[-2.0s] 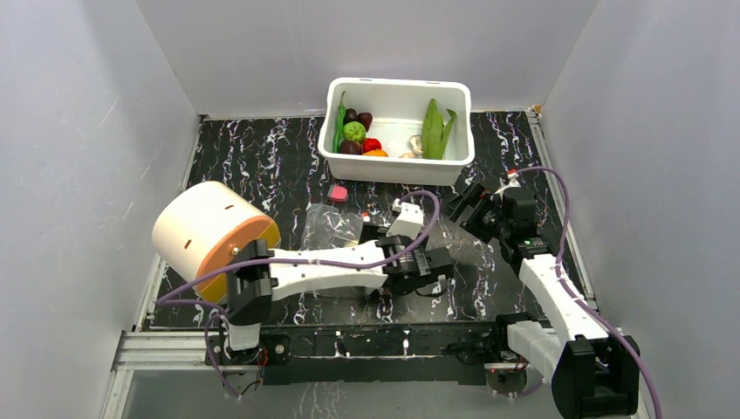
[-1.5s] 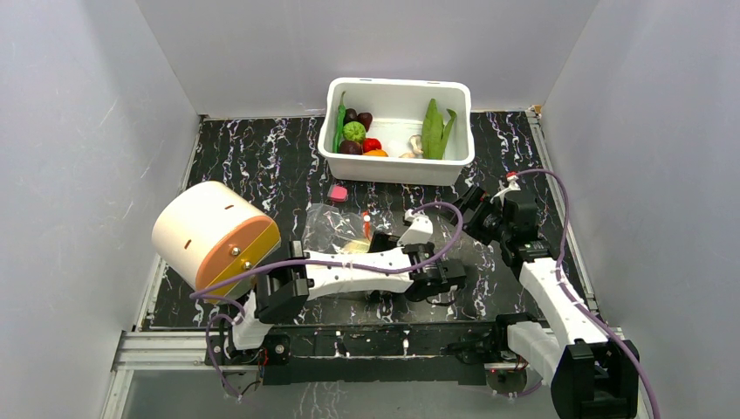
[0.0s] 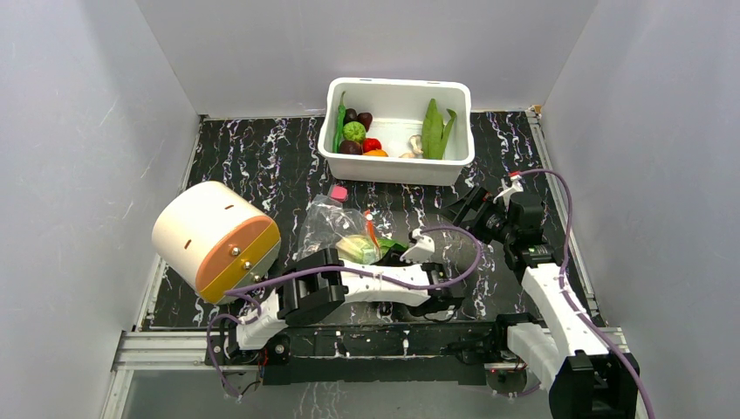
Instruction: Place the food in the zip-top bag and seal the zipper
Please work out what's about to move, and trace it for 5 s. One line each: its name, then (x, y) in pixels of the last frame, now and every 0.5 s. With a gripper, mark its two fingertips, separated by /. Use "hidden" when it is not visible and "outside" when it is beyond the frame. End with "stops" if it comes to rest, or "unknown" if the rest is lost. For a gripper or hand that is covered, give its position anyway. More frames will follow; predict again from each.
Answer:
clear zip-top bag with orange zipper: (338, 240) (364, 213) (391, 187) (406, 189) (415, 194) (409, 206) (403, 218) (396, 229) (391, 220) (394, 227) (395, 231)
green leafy lettuce: (370, 251) (382, 226) (395, 200) (407, 202) (416, 208) (408, 215) (401, 223) (393, 230) (384, 227) (387, 237) (387, 241)
robot's left gripper: (372, 265)/(380, 268) (388, 245)/(389, 245) (375, 201)/(375, 201) (392, 205)/(392, 205) (399, 209)/(399, 209) (382, 215)/(382, 215) (368, 214)/(368, 214) (352, 216)/(377, 222) (334, 206)/(348, 206) (341, 215)/(353, 214) (348, 218)/(359, 215)
robot's right gripper: (440, 210)/(459, 222) (440, 217)/(457, 228) (444, 208)/(448, 213) (447, 194)/(449, 198) (427, 199)/(430, 202) (421, 201)/(421, 201) (412, 197)/(412, 197) (397, 206)/(397, 206) (402, 200)/(402, 200) (410, 213)/(410, 213) (410, 219)/(410, 219)

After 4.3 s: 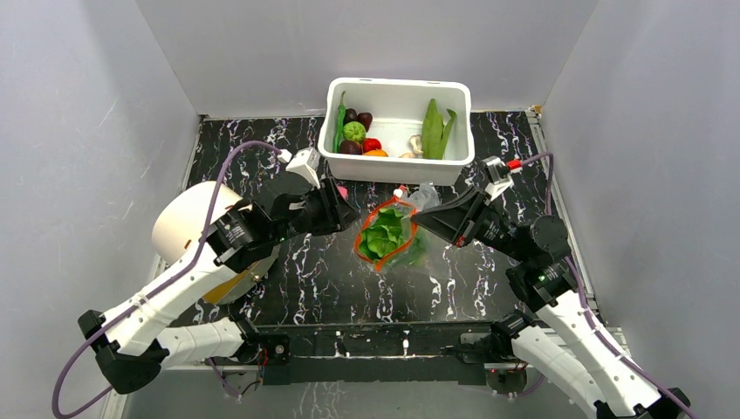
clear zip-top bag with orange zipper: (394, 226) (394, 229) (407, 242) (401, 239) (394, 241) (395, 250) (394, 252) (395, 250) (408, 251) (409, 255) (391, 252)
green leafy lettuce: (387, 235) (386, 239) (398, 249) (392, 245) (389, 248) (389, 258) (384, 261) (386, 259) (399, 259) (402, 263) (388, 260)
robot's left gripper: (346, 215)/(357, 214) (351, 220)/(359, 218) (369, 233)/(378, 231) (375, 237)/(375, 237) (364, 204)/(366, 204) (345, 227)/(356, 229) (348, 238)/(355, 241) (361, 244)/(367, 247) (372, 246)/(379, 247) (382, 245)/(382, 245) (371, 226)/(371, 226)
robot's right gripper: (411, 215)/(411, 215) (409, 220)/(409, 220) (408, 221)/(408, 221) (402, 226)/(402, 226) (402, 228)/(402, 228) (398, 230)/(398, 230) (399, 235)/(399, 235) stops

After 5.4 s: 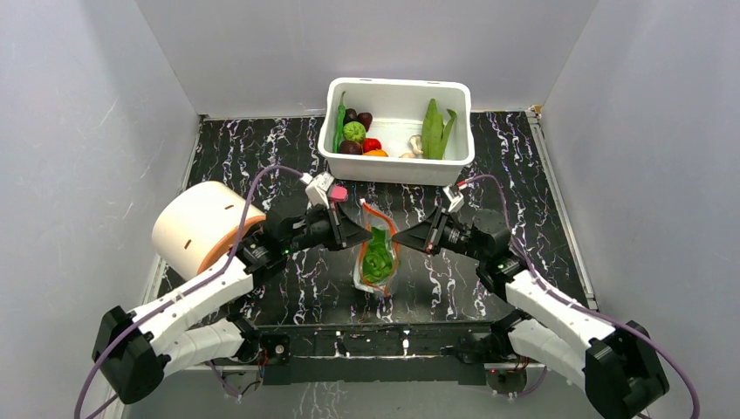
clear zip-top bag with orange zipper: (377, 250) (372, 237) (367, 224) (369, 232) (373, 246) (372, 244) (369, 241) (363, 236) (358, 241) (354, 245) (353, 245)
green leafy lettuce: (377, 257) (371, 244) (365, 231) (365, 241) (369, 256) (368, 255) (364, 251) (360, 246) (356, 249) stops
robot's left gripper: (371, 234)/(371, 234) (369, 201)/(369, 201) (367, 190)/(367, 190) (352, 201)/(352, 201) (357, 223)/(362, 224) (342, 229)/(363, 232) (351, 234)/(355, 235) (343, 213)/(343, 213) (348, 222)/(348, 222) stops
robot's right gripper: (393, 237)/(393, 237) (386, 220)/(386, 220) (382, 209)/(382, 209) (381, 224)/(381, 224) (391, 250)/(391, 250) (390, 250)/(390, 250) (386, 236)/(386, 236) (384, 179)/(396, 180) (387, 131)/(409, 130) (367, 129)/(385, 126) (353, 136)/(371, 132)

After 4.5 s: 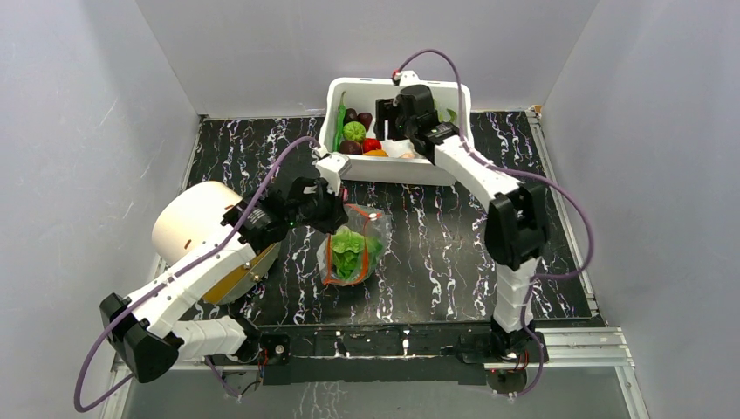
robot's left gripper: (347, 218)/(347, 218) (348, 221)/(348, 221) (348, 221)/(348, 221) (347, 220)/(347, 220) (345, 216)/(345, 216) (342, 216)/(342, 216) (342, 216)/(342, 216) (341, 216)/(341, 216) (339, 214)/(339, 214) (336, 209)/(336, 209) (334, 210)/(334, 210)
robot's right gripper: (375, 128)/(393, 125) (355, 138)/(372, 134) (351, 130)/(364, 126) (357, 125)/(358, 124) (358, 115)/(358, 115) (349, 116)/(362, 111) (343, 130)/(360, 125) (349, 127)/(354, 125) (355, 123)/(358, 122) (353, 108)/(364, 107) (344, 133)/(362, 128)

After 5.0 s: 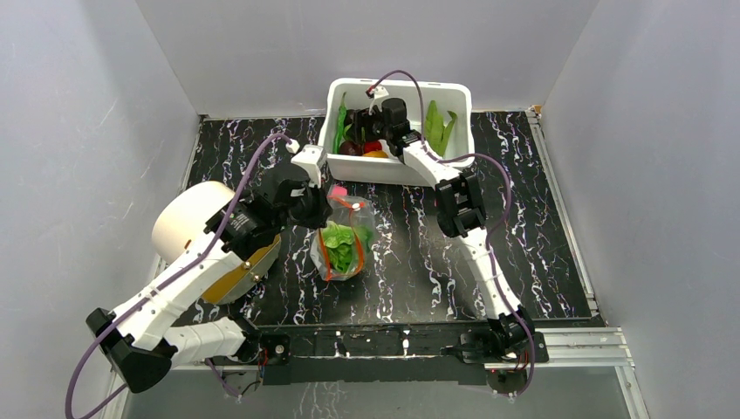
clear zip-top bag with orange zipper: (341, 238) (336, 237) (340, 236) (349, 233) (355, 231) (357, 230) (363, 229) (368, 227) (373, 224) (382, 228) (384, 233)
green leafy lettuce: (340, 245) (334, 243) (337, 242) (348, 241) (355, 242) (359, 241) (364, 240) (368, 238) (371, 235) (381, 239) (383, 243)
round bumpy green fruit: (355, 134) (358, 132) (373, 120) (376, 111) (395, 128) (410, 186) (389, 226) stops
robot's left gripper: (331, 209)/(331, 209) (324, 208)/(324, 208) (328, 206)/(328, 206) (342, 205)/(342, 205) (346, 204)/(346, 204) (355, 203)/(355, 203) (360, 205)/(360, 205) (366, 208)/(366, 208) (377, 205)/(377, 205) stops
robot's right gripper: (348, 131)/(361, 127) (355, 127)/(366, 125) (372, 114)/(382, 113) (375, 102)/(386, 102) (396, 131)/(408, 132) (407, 191)/(418, 192) (385, 222)/(394, 224) (373, 224)/(383, 227) (376, 226)/(388, 229) (381, 211)/(402, 210) (402, 231)/(408, 230)

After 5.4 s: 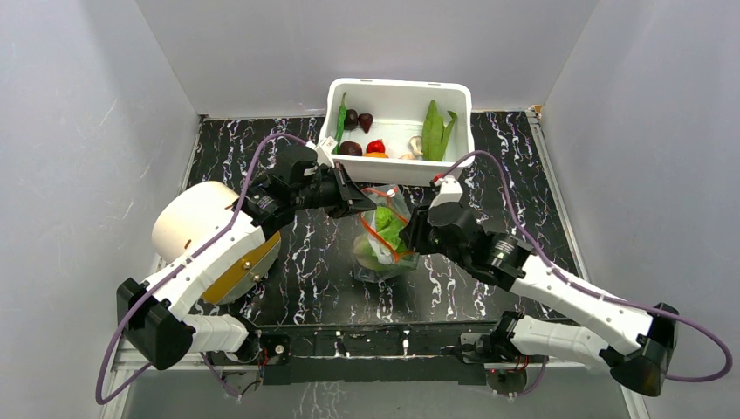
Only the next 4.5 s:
clear zip-top bag with orange zipper: (384, 234) (371, 231) (373, 234) (388, 231) (391, 237) (395, 244) (398, 250) stops
green leafy lettuce: (382, 244) (368, 240) (374, 243) (391, 239) (396, 244) (401, 250) (405, 255) stops
round bumpy green fruit: (387, 221) (384, 225) (386, 227) (387, 217) (392, 224) (397, 230) (402, 236) stops
robot's left gripper: (374, 205)/(374, 205) (374, 206)/(374, 206) (375, 208)/(375, 208) (371, 209)/(371, 209) (368, 211)/(369, 211) (346, 185)/(364, 183) (344, 149)/(357, 149) (342, 121)/(352, 123) (337, 135)/(345, 137) (327, 118)/(346, 121)
robot's right gripper: (401, 234)/(409, 233) (397, 233)/(410, 231) (407, 241)/(407, 241) (404, 222)/(404, 222) (404, 225)/(404, 225) (409, 227)/(409, 227) (420, 230)/(420, 230) stops

